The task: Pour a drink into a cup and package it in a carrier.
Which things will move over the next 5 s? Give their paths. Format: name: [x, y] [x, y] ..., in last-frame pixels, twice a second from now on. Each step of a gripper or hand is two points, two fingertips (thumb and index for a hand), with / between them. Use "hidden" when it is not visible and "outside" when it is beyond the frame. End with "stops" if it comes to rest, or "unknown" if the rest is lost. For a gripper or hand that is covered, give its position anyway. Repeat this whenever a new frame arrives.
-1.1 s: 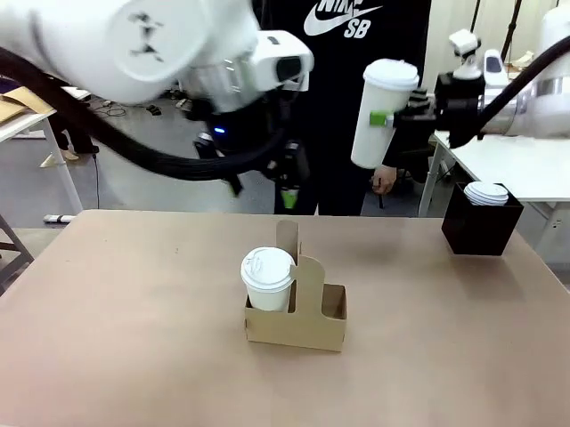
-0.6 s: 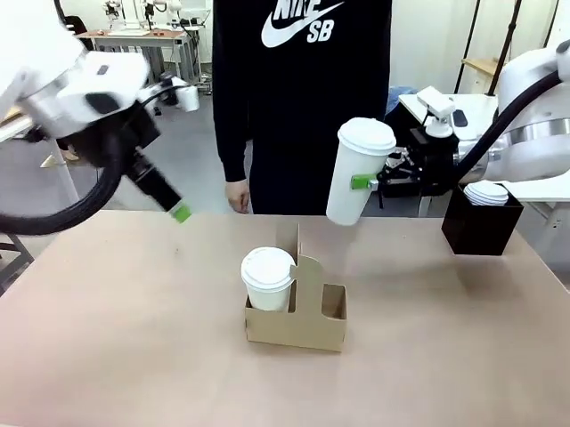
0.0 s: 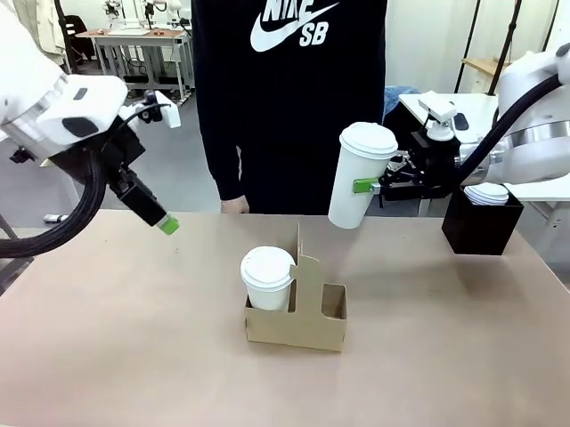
white lidded paper cup: [361, 174] [345, 204] [338, 230] [337, 252] [337, 273] [334, 279] [331, 285] stops
left gripper: [171, 230]/[174, 223] [142, 243]/[145, 236] stops
right gripper: [354, 186]/[352, 164] [340, 215]/[338, 191] [334, 242]/[331, 217] [334, 266]/[330, 239] [335, 289]/[330, 261] [337, 295]/[325, 258] [339, 300]/[321, 256] [350, 303]/[330, 256] [402, 293]/[387, 258] [494, 276]/[490, 259] [517, 273]/[512, 259]
hand on the left: [246, 221]/[240, 225] [248, 214]/[242, 220] [266, 213]/[260, 217] stops

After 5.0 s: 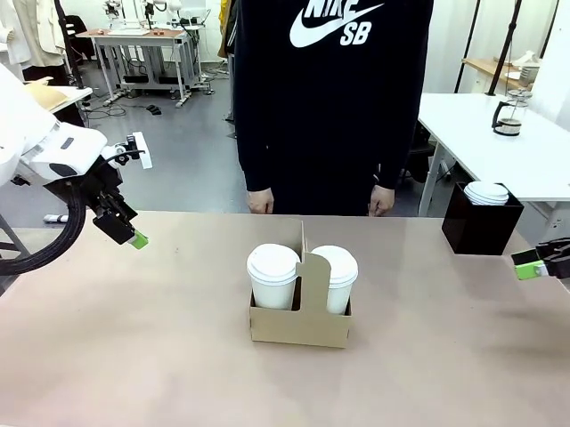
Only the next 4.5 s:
white lidded paper cup: [330, 287] [330, 287] [332, 279] [340, 237] [379, 153] [452, 123] [527, 120] [533, 119] stops
white lidded paper cup: [273, 286] [273, 286] [276, 277] [290, 234] [362, 164] [467, 125] [500, 121] [510, 120] [516, 119] [516, 119]
brown cardboard cup carrier: [300, 297] [300, 297] [302, 289] [312, 246] [370, 167] [456, 133] [513, 121] [521, 120] [525, 120] [525, 120]
hand on the left: [271, 213]/[265, 217] [281, 204]/[276, 210] [312, 173]/[308, 182] [325, 181]/[319, 189] [390, 121]/[384, 129] [472, 91]/[467, 97] [531, 90]/[539, 92] [522, 99]/[533, 93] [452, 136]/[463, 132] [355, 182]/[362, 190]
hand on the right: [370, 213]/[376, 217] [373, 214]/[378, 217] [372, 208]/[376, 211] [360, 178]/[360, 183] outside [374, 151]/[371, 156] outside outside outside outside

